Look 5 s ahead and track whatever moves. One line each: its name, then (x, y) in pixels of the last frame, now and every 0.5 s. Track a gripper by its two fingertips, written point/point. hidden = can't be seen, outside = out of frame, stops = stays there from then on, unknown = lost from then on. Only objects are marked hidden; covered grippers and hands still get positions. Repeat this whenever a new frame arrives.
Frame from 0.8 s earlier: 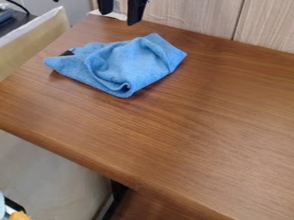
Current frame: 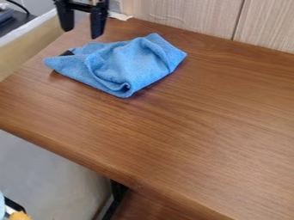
blue microfiber cloth: (121, 64) (121, 64) (119, 63) (114, 63) (116, 62) (121, 60) (125, 59) (125, 64) (125, 64) (124, 65) (118, 64)
black robot gripper: (68, 31)/(96, 38) (59, 49)/(85, 55) (55, 59)/(76, 65) (56, 57)/(68, 64) (73, 51)/(82, 57) (93, 43)/(102, 49) (113, 36)/(122, 42) (119, 48)/(127, 54) (115, 68)/(124, 74) (114, 70)/(125, 77) (107, 68)/(125, 79)

